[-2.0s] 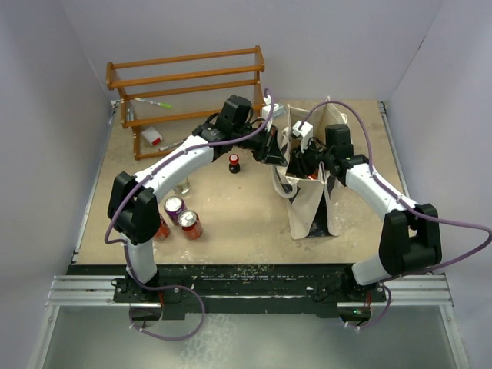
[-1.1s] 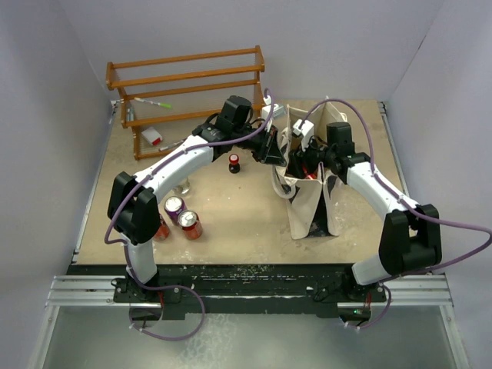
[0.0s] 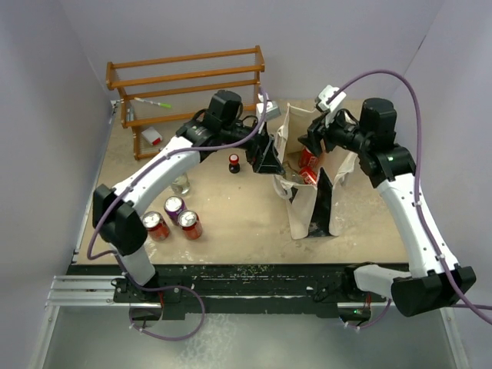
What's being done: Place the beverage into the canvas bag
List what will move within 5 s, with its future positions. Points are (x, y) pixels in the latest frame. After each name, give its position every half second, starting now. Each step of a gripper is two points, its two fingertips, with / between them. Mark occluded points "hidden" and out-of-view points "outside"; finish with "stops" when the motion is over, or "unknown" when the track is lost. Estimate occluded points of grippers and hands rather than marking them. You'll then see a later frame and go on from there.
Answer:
red soda can: (190, 224) (190, 224) (190, 224) (190, 224) (190, 225) (189, 226) (194, 228) (209, 225) (226, 203) (231, 182) (257, 139)
left gripper: (285, 171)/(277, 174) (219, 131)/(195, 148) (159, 119)/(149, 137) (159, 119)/(149, 139) (161, 121)/(150, 141) (163, 121)/(151, 141) (163, 121)/(151, 141) (165, 121)/(152, 141) (170, 121)/(153, 140) (191, 123)/(172, 138) (202, 120)/(182, 134)
right gripper: (300, 139)/(316, 156) (274, 127)/(266, 152) (218, 198)/(218, 217) (194, 216)/(200, 234) (182, 218)/(189, 237) (178, 219)/(192, 237) (182, 223)/(199, 238) (199, 219)/(218, 234) (219, 196)/(236, 213) (225, 175)/(243, 195) (256, 136)/(271, 161)

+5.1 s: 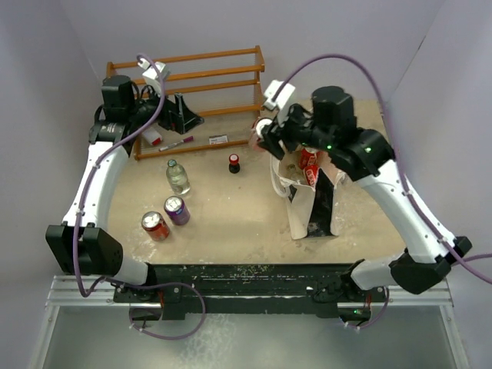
red soda can: (261, 134) (326, 125) (327, 140) (315, 160) (320, 178) (322, 173) (321, 166) (319, 163) (317, 166) stops
left gripper: (204, 120)/(184, 133) (257, 135)/(236, 142) (286, 151)/(278, 154) (286, 152)/(282, 154) (287, 152)/(283, 154) stops
right gripper: (260, 131)/(274, 156) (324, 122)/(335, 149) (324, 135)/(336, 160) (317, 152)/(329, 172) (321, 170)/(332, 191) (322, 163)/(333, 185) (319, 155)/(327, 177) (315, 152)/(321, 174) (314, 158)/(319, 178) (311, 155)/(317, 175) (311, 159)/(317, 179)

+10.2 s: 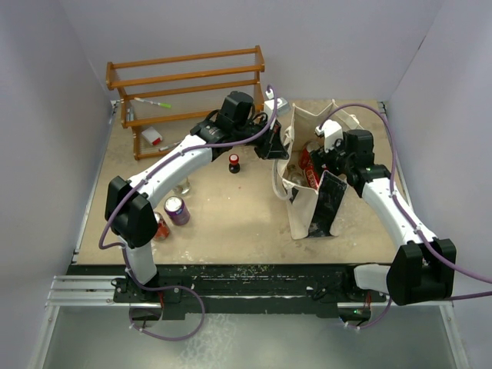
left gripper: (289, 157)/(285, 158) (289, 157)/(285, 158) (290, 158)/(284, 160) (291, 160)/(283, 162) (290, 159)/(283, 161) (287, 156)/(282, 158) (287, 166)/(282, 167) (287, 178)/(283, 179) (288, 180)/(284, 182) (289, 174)/(284, 176) (289, 170)/(284, 171)
right gripper: (311, 154)/(319, 174) (314, 147)/(322, 170) (315, 149)/(325, 173) (317, 158)/(326, 181) (319, 170)/(331, 191) (322, 182)/(337, 202) (322, 188)/(336, 206) (323, 195)/(335, 211) (320, 188)/(332, 204) (312, 177)/(322, 193) (306, 170)/(315, 185)

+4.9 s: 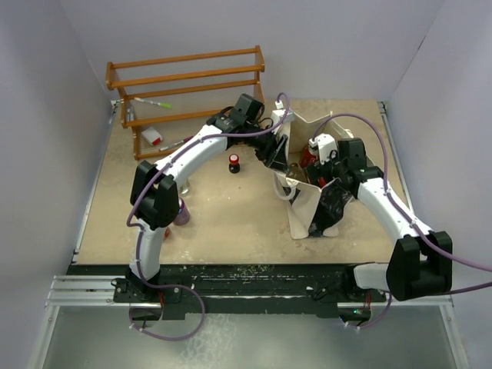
red cola can: (318, 178) (317, 182) hidden hidden hidden hidden hidden hidden hidden (314, 188) hidden
left gripper: (289, 170)/(284, 171) (288, 169)/(284, 171) (287, 168)/(283, 169) (285, 166)/(281, 168) (285, 165)/(281, 167) (285, 163)/(281, 165) (284, 162)/(281, 164) stops
right gripper: (307, 169)/(315, 184) (303, 174)/(315, 187) (301, 172)/(312, 185) (298, 170)/(309, 182) (299, 170)/(309, 183) (303, 162)/(313, 181) (309, 148)/(319, 171) (317, 149)/(328, 170) (313, 171)/(326, 192) (314, 192)/(328, 209) (313, 185)/(328, 200)

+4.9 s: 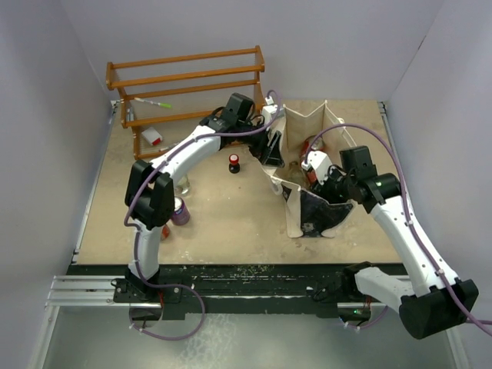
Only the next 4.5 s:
left gripper: (284, 165)/(279, 166) (285, 142)/(274, 144) (289, 168)/(276, 167) (295, 197)/(282, 193) (298, 209)/(285, 203) (300, 216)/(288, 209) (299, 218)/(288, 211) (296, 217)/(286, 212) (289, 211)/(281, 209) (293, 167)/(291, 187)
right gripper: (314, 188)/(329, 204) (311, 170)/(326, 188) (314, 160)/(323, 179) (320, 163)/(327, 182) (324, 171)/(332, 188) (324, 176)/(334, 192) (322, 180)/(333, 194) (321, 185)/(330, 199) (319, 193)/(326, 208) (321, 197)/(331, 211)

